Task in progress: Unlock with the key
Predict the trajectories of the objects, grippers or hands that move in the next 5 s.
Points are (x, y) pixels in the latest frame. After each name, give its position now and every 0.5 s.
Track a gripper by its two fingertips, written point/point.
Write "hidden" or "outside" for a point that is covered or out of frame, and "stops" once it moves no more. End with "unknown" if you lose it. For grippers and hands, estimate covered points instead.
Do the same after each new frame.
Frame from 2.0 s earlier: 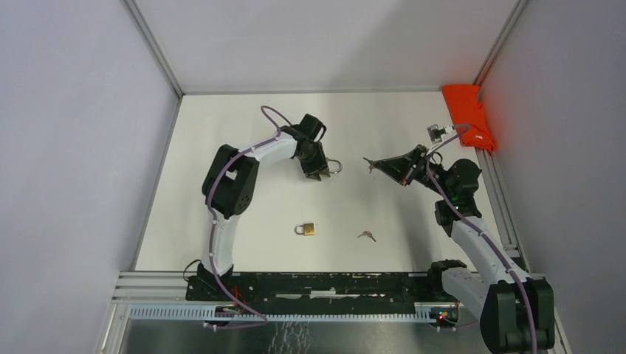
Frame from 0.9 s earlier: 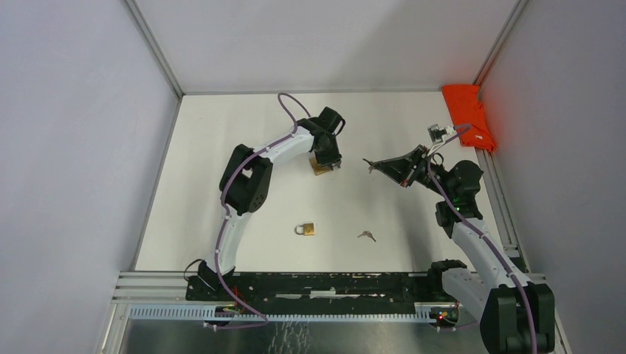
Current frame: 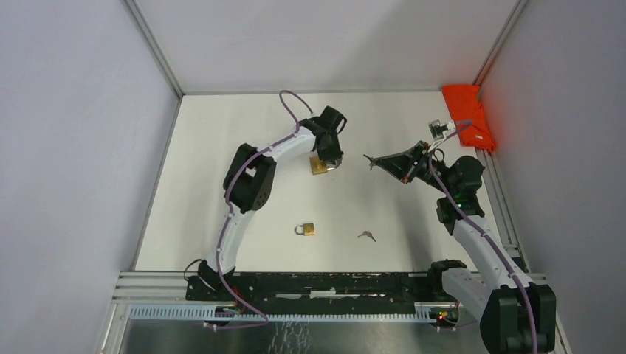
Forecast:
large brass padlock: (325, 164) (300, 181) (291, 184) (292, 183) (293, 181) (294, 180) (294, 180) (294, 180) (294, 180) (294, 181) (300, 181)
robot's left gripper: (335, 164)/(339, 163) (300, 187)/(306, 186) (289, 180)/(291, 179) (277, 199)/(277, 199) (286, 165)/(286, 165) (282, 153)/(291, 150) (284, 165)/(303, 169) (287, 179)/(307, 182) (289, 176)/(310, 181) (291, 183)/(310, 184) (296, 183)/(308, 183)

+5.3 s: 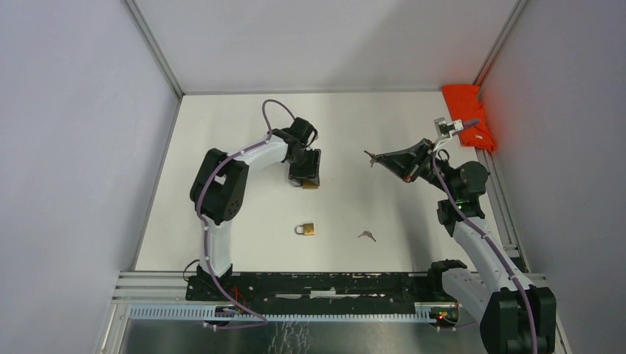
large brass padlock: (305, 181) (327, 193) (327, 193) (327, 193) (329, 190) (329, 186) (316, 187) (301, 186) stops
small keys on a ring: (372, 157) (372, 166) (371, 169) (371, 169) (371, 170) (371, 170) (370, 171) (370, 171) stops
robot's left gripper: (306, 184)/(318, 185) (320, 193)/(320, 193) (312, 191)/(320, 192) (310, 188)/(325, 195) (319, 186)/(323, 188) (319, 185)/(319, 185) (316, 174)/(316, 174) (317, 158)/(317, 158) (298, 181)/(312, 191) (294, 180)/(309, 189) (296, 176)/(315, 186)
robot's right gripper: (377, 156)/(377, 156) (376, 164)/(376, 164) (375, 168)/(375, 168) (375, 168)/(375, 168) (375, 169)/(375, 169) (375, 169)/(375, 169) (375, 168)/(375, 168) (374, 170)/(374, 170) stops

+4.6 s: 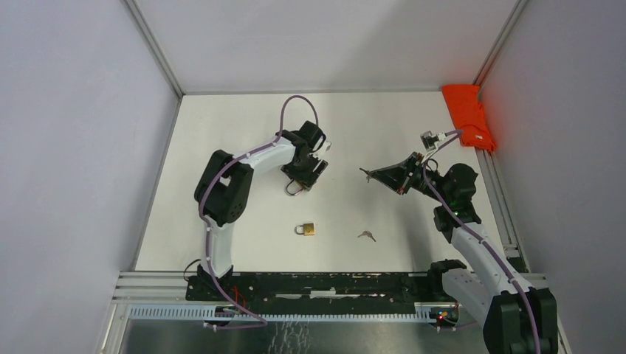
large brass padlock: (301, 183) (303, 182) (304, 182) (304, 181) (304, 181) (309, 190) (315, 199) (312, 192) (309, 183) (310, 176) (310, 174)
small keys on a ring: (367, 174) (366, 174) (366, 174) (366, 174) (367, 174) (363, 180) (358, 186) (351, 188) (345, 190) stops
robot's left gripper: (294, 180)/(309, 190) (297, 174)/(317, 184) (303, 172)/(321, 181) (297, 178)/(316, 188) (297, 187)/(307, 192) (298, 186)/(311, 192) (307, 200)/(318, 206) (304, 192)/(314, 196) (300, 181)/(311, 186) (312, 164)/(312, 164) (307, 179)/(307, 179)
robot's right gripper: (371, 173)/(371, 173) (370, 173)/(370, 173) (370, 173)/(370, 173) (371, 174)/(371, 174) (371, 173)/(371, 173) (371, 173)/(371, 173) (360, 184)/(360, 184) (352, 195)/(352, 195) (347, 187)/(347, 187) stops

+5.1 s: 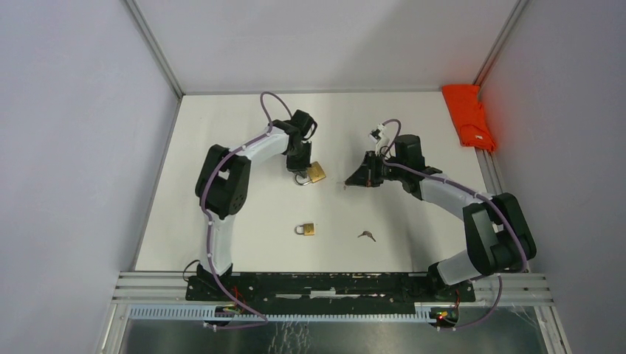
large brass padlock: (310, 174) (302, 168) (295, 163) (293, 170) (291, 175) (293, 176) (293, 176) (293, 176) (293, 176) (292, 175) (298, 172)
small keys on a ring: (344, 185) (342, 184) (329, 191) (319, 193) (315, 186) (314, 177) (313, 178) stops
robot's left gripper: (305, 177)/(305, 177) (291, 169)/(291, 169) (293, 157)/(293, 157) (286, 172)/(286, 172) (290, 180)/(290, 180) (291, 181)/(291, 181) (291, 180)/(291, 180) (291, 180)/(291, 180) (291, 180)/(291, 180) (291, 180)/(291, 180) (297, 175)/(297, 175)
robot's right gripper: (346, 182)/(346, 182) (344, 178)/(344, 178) (331, 188)/(331, 188) (316, 186)/(316, 186) (317, 183)/(317, 183) (317, 171)/(317, 171) (316, 174)/(316, 174) (316, 176)/(316, 176) (315, 178)/(315, 178) stops

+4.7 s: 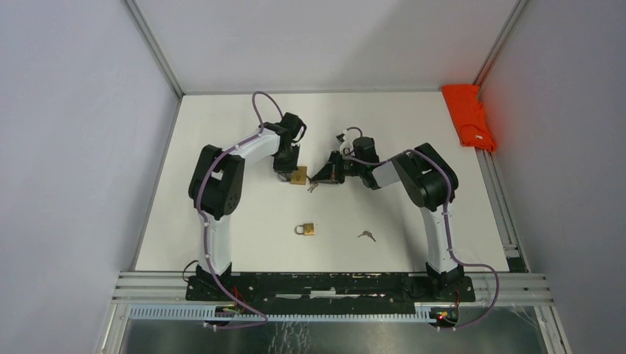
large brass padlock: (292, 175) (301, 171) stops
small keys on a ring: (312, 183) (314, 183) (324, 180) (327, 180) (326, 176) (330, 170) (334, 163) (333, 155) (330, 147) stops
robot's left gripper: (291, 180)/(291, 180) (300, 172)/(300, 172) (303, 172)/(303, 172) (326, 152)/(326, 152) (330, 165)/(330, 165) (330, 165)/(330, 165) (322, 154)/(322, 154) (328, 162)/(328, 162) (331, 161)/(331, 161) (330, 151)/(330, 151) (330, 150)/(330, 150)
robot's right gripper: (312, 180)/(312, 180) (315, 181)/(315, 181) (323, 180)/(323, 180) (325, 179)/(325, 179) (325, 173)/(325, 173) (329, 168)/(329, 168) (336, 163)/(336, 163) (338, 154)/(338, 154) (334, 144)/(334, 144) stops

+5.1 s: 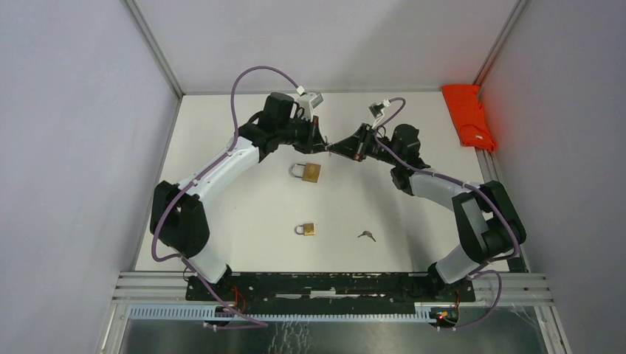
small keys on a ring: (327, 147) (321, 146) (313, 143) (309, 142) (319, 145) (342, 152) (355, 161) (354, 162) stops
robot's left gripper: (329, 149)/(329, 149) (322, 146)/(322, 146) (316, 140)/(316, 140) (311, 141)/(311, 141) (308, 142)/(308, 142) (310, 138)/(322, 141) (296, 169)/(311, 173) (301, 174)/(315, 176) stops
robot's right gripper: (329, 148)/(329, 148) (321, 147)/(321, 147) (314, 141)/(314, 141) (307, 139)/(307, 139) (305, 140)/(305, 140) (347, 147)/(347, 147) (356, 162)/(356, 162) (355, 163)/(355, 163) (354, 162)/(354, 162) (355, 166)/(355, 166) (355, 167)/(355, 167)

